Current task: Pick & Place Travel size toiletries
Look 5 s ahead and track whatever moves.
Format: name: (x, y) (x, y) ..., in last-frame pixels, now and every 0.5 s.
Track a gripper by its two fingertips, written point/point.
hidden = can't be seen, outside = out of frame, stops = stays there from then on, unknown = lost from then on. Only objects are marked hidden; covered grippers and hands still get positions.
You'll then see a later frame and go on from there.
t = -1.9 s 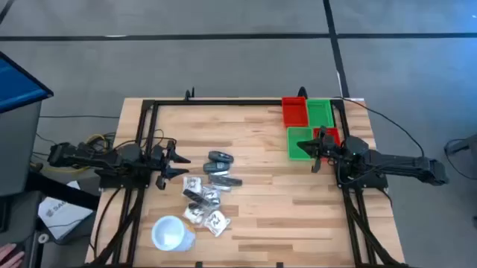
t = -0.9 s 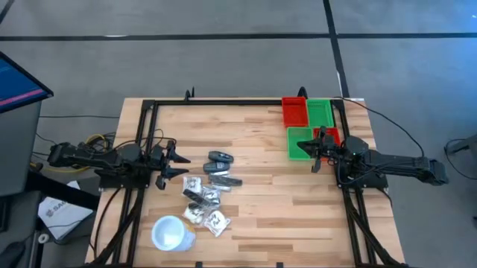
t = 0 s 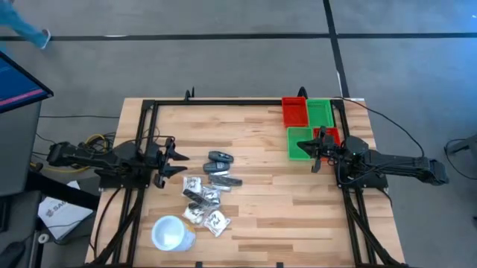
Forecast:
dark toiletry in clear wrapper: (198, 199) (198, 199) (198, 199) (198, 199) (198, 199) (198, 199) (195, 198) (195, 197) (194, 195) (195, 189) (200, 176)
robot's left gripper: (190, 160)/(188, 168) (198, 177)/(196, 183) (199, 191)/(197, 198) (197, 197)/(194, 204) (198, 196)/(195, 204) (199, 194)/(194, 204) (198, 195)/(194, 205) (197, 197)/(195, 202) (198, 197)/(196, 202) (203, 193)/(201, 198) (206, 174)/(205, 181)

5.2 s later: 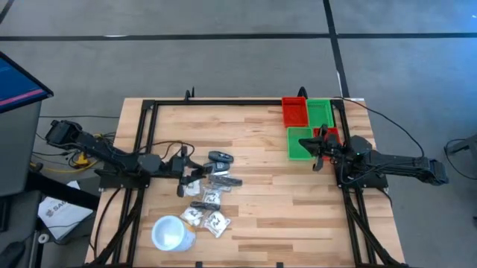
dark toiletry in clear wrapper: (202, 170) (209, 157) (220, 151) stops
robot's left gripper: (207, 167)/(207, 174) (214, 152)/(215, 159) (225, 146)/(227, 153) stops
robot's right gripper: (298, 140)/(298, 140) (296, 136)/(296, 136) (274, 137)/(274, 135) (246, 144)/(248, 133) (234, 152)/(235, 138) (227, 158)/(226, 143) (227, 156)/(226, 142) (227, 155)/(226, 144) stops

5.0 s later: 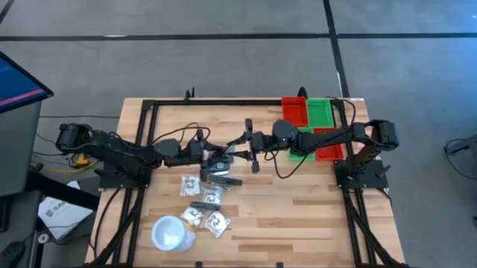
dark toiletry in clear wrapper: (223, 153) (224, 150) (232, 136) (254, 120) (278, 109) (295, 104) (300, 106) (300, 108) stops
robot's left gripper: (226, 147)/(227, 154) (217, 141)/(219, 150) (211, 149)/(211, 158) (212, 156)/(213, 165) (212, 156)/(213, 165) (212, 156)/(213, 165) (212, 156)/(213, 165) (212, 156)/(213, 165) (212, 156)/(213, 165) (212, 157)/(212, 166) (212, 163)/(212, 172)
robot's right gripper: (227, 152)/(226, 146) (228, 149)/(228, 143) (234, 134)/(234, 128) (255, 117)/(256, 112) (277, 107)/(279, 103) (293, 99)/(296, 96) (299, 101)/(305, 97) (297, 103)/(303, 99) (290, 109)/(295, 104) (269, 132)/(271, 125) (253, 162)/(253, 155)

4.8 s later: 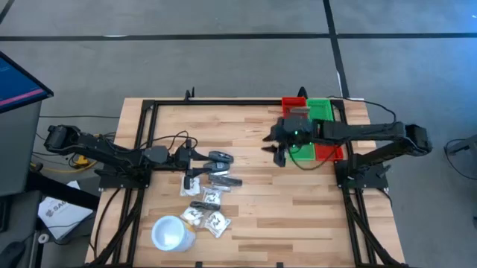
robot's left gripper: (212, 160)/(212, 169) (212, 167)/(211, 176) (210, 171)/(209, 179) stops
robot's right gripper: (260, 150)/(261, 143) (241, 171)/(241, 165) (229, 186)/(228, 179) (224, 192)/(223, 185) (223, 193)/(222, 187) (222, 194)/(222, 188) (220, 191)/(220, 185) stops

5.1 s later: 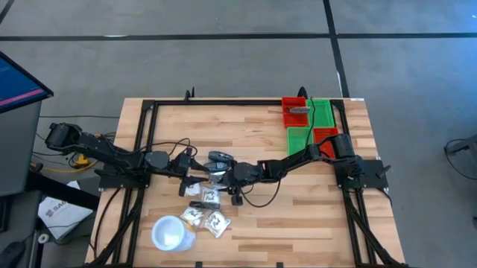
white toiletry in clear pouch: (210, 196) (210, 196) (209, 195) (210, 192) (212, 188) (215, 182) (216, 176) (215, 174) (216, 171) (218, 159) (224, 154)
robot's left gripper: (210, 171)/(209, 179) (210, 171)/(209, 179) (210, 171)/(209, 179) (210, 171)/(209, 179) (210, 171)/(209, 179) (210, 171)/(209, 179) (210, 170)/(209, 179) (210, 172)/(209, 174) (210, 172)/(210, 172) (212, 159)/(212, 159) (219, 148)/(219, 148)
robot's right gripper: (218, 190)/(217, 184) (218, 190)/(217, 184) (215, 191)/(214, 186) (215, 189)/(215, 188) (213, 184)/(213, 183) (215, 175)/(215, 175) (215, 170)/(215, 170) (215, 167)/(215, 167) (218, 161)/(217, 159) (231, 165)/(230, 156) (234, 168)/(233, 159)

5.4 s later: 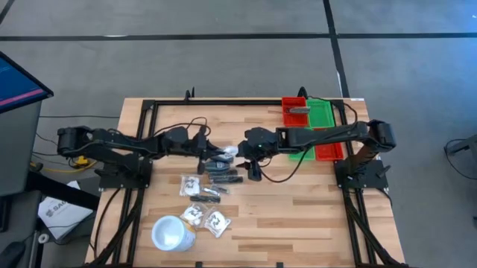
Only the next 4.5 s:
white toiletry in clear pouch: (229, 152) (235, 154) (242, 157) (244, 158) (247, 155) (261, 147) (284, 136) (304, 118) (316, 108) (320, 105)
robot's left gripper: (224, 152)/(224, 152) (230, 155)/(230, 155) (239, 158)/(239, 158) (240, 158)/(240, 158) (240, 150)/(240, 154) stops
robot's right gripper: (238, 166)/(237, 157) (246, 162)/(246, 154) (250, 159)/(250, 151) (251, 158)/(251, 153) (253, 155)/(253, 155) (269, 145)/(269, 145) (293, 137)/(293, 137) (311, 124)/(311, 124) (322, 115)/(322, 115) (321, 112)/(321, 112)

